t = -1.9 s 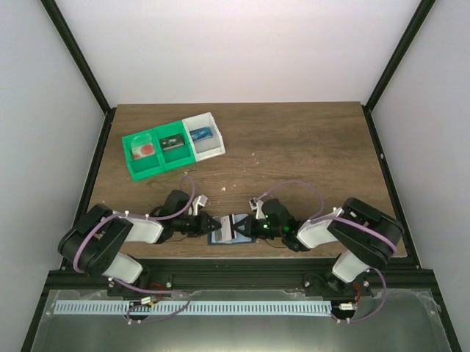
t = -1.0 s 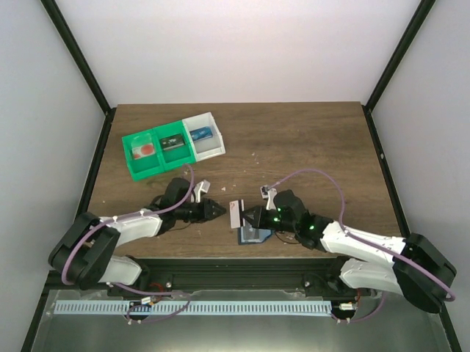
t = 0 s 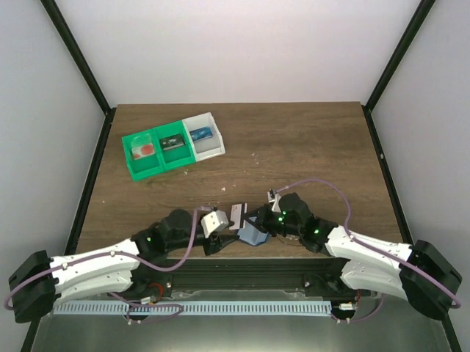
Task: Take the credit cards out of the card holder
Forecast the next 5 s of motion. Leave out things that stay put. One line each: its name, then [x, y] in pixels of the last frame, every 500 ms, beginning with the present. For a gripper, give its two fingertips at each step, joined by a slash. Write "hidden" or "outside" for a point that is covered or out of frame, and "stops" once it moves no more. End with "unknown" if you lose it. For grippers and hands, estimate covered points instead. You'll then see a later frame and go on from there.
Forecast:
pale pink card: [239, 216] [239, 217] [239, 219] [240, 216] [239, 209] [210, 180] [178, 155] [151, 154] [141, 156] [144, 160] [146, 164]
robot's left gripper: [236, 223]/[240, 236] [235, 219]/[241, 233] [236, 221]/[241, 234] [238, 227]/[238, 227] [233, 211]/[233, 211] [210, 176]/[210, 176] [172, 156]/[172, 156] [139, 149]/[139, 149] [136, 154]/[136, 154] [141, 160]/[142, 159] [137, 163]/[143, 158]
robot's right gripper: [248, 207]/[248, 207] [247, 208]/[247, 208] [248, 210]/[248, 210] [248, 209]/[249, 212] [255, 204]/[263, 213] [266, 213]/[279, 222] [260, 217]/[274, 223] [252, 213]/[267, 215] [255, 209]/[270, 210] stops

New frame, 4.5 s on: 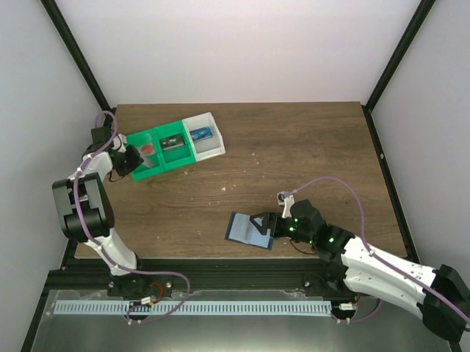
blue card holder: [250, 231] [250, 231] [250, 231] [250, 231] [242, 227] [238, 225] [238, 225] [237, 225] [234, 227] [232, 229] [232, 231]
robot's left gripper: [141, 159]/[142, 159] [138, 163]/[143, 158] [129, 155]/[140, 147] [175, 169]/[186, 166] [193, 195]/[200, 193] [206, 207]/[212, 205] [206, 209]/[211, 207] [207, 211]/[211, 208] [215, 217]/[219, 214] [217, 220]/[223, 217] [220, 224]/[225, 221]
robot's right gripper: [255, 209]/[270, 211] [253, 209]/[269, 212] [256, 210]/[272, 214] [266, 223]/[278, 228] [257, 219]/[269, 222] [253, 205]/[263, 207] [234, 213]/[244, 213] [234, 217]/[240, 217] [236, 219]/[236, 219] [234, 221]/[234, 221] [234, 222]/[234, 222]

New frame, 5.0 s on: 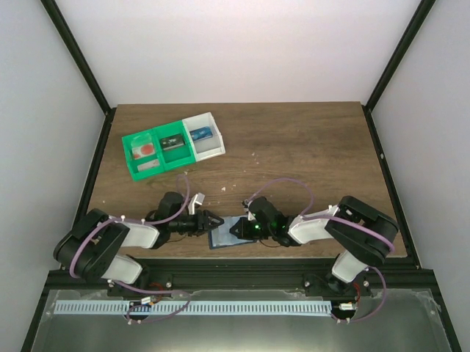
robot's left gripper: [220, 224]/[225, 221] [216, 223]/[223, 220] [215, 227]/[223, 223] [217, 225]/[224, 222] [218, 224]/[225, 221] [219, 223]/[226, 220] [222, 223]/[229, 220] [226, 223]/[233, 220] [230, 222]/[236, 218] [243, 219]/[249, 216] [238, 222]/[245, 219]
robot's right gripper: [234, 222]/[234, 222] [234, 223]/[234, 223] [234, 223]/[234, 223] [234, 223]/[235, 223] [234, 223]/[235, 223] [232, 222]/[235, 223] [230, 220]/[238, 222] [231, 217]/[244, 220] [239, 213]/[251, 215] [253, 205]/[265, 207] [253, 211]/[259, 212]

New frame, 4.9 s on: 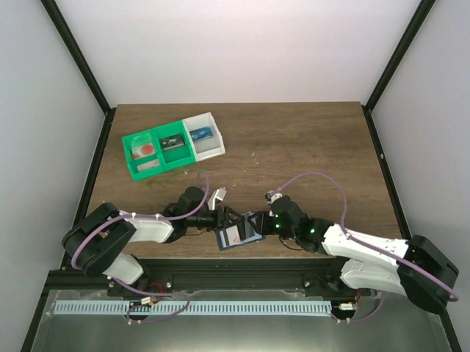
black VIP card: [245, 228] [245, 228] [244, 228] [243, 227] [241, 228] [239, 228] [238, 228] [239, 228] [237, 226] [232, 222] [227, 215]
robot's left gripper: [239, 221]/[246, 218] [231, 227]/[238, 224] [227, 224]/[235, 221] [229, 220]/[236, 217] [229, 220]/[236, 217] [229, 225]/[235, 222] [232, 228]/[237, 226] [236, 226]/[236, 226] [235, 227]/[235, 227] [226, 220]/[226, 220] [220, 214]/[220, 214]
robot's right gripper: [253, 210]/[260, 211] [248, 218]/[254, 218] [252, 223]/[257, 223] [256, 218]/[263, 219] [253, 222]/[259, 223] [249, 227]/[253, 227] [248, 227]/[251, 228] [248, 227]/[251, 228] [248, 227]/[251, 228] [249, 227]/[252, 228] [232, 214]/[237, 211]

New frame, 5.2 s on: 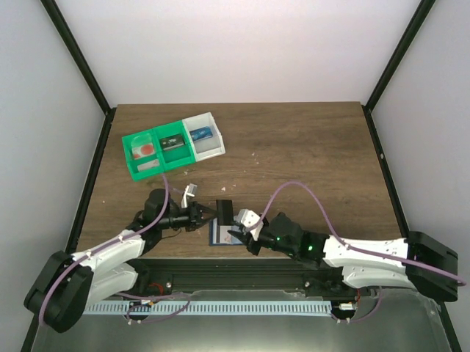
black VIP card: [225, 213] [225, 213] [225, 213] [228, 210] [231, 207] [232, 205] [230, 206] [224, 201] [186, 157] [166, 135] [165, 138]
robot's left gripper: [220, 213]/[220, 213] [221, 213]/[221, 213] [218, 214]/[221, 208] [212, 202]/[216, 202] [211, 201]/[213, 202] [216, 205]/[215, 205] [216, 205]/[216, 205] [213, 203]/[213, 203] [176, 157]/[176, 157] [158, 131]/[158, 131] [161, 134]/[161, 134]
robot's right gripper: [232, 221]/[237, 214] [230, 223]/[235, 213] [239, 210]/[239, 210] [238, 207]/[238, 207] [257, 199]/[257, 199] [251, 199]/[251, 199] [249, 200]/[249, 200] [250, 201]/[255, 205] [250, 209]/[261, 210] [257, 205]/[270, 204] [259, 205]/[273, 205]

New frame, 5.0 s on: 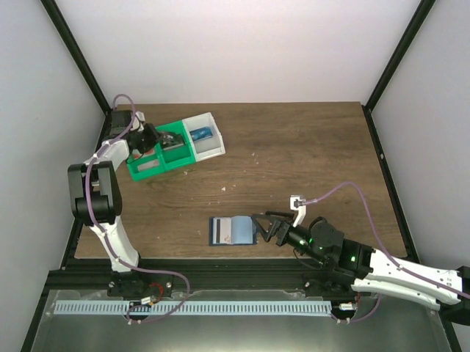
robot's left gripper: [161, 133]/[161, 133] [162, 129]/[162, 129] [166, 129]/[166, 129] [165, 130]/[165, 130] [162, 127]/[165, 125] [169, 137]/[175, 133] [185, 171]/[191, 168] [204, 212]/[207, 211] [212, 221]/[213, 221] [214, 229]/[214, 229] [214, 231]/[214, 231]
robot's right gripper: [258, 205]/[273, 205] [256, 205]/[272, 206] [255, 205]/[272, 206] [257, 204]/[274, 205] [258, 203]/[274, 205] [255, 204]/[274, 207] [237, 215]/[255, 213] [237, 216]/[246, 215] [235, 218]/[242, 217] [232, 222]/[238, 222] [232, 225]/[237, 225]

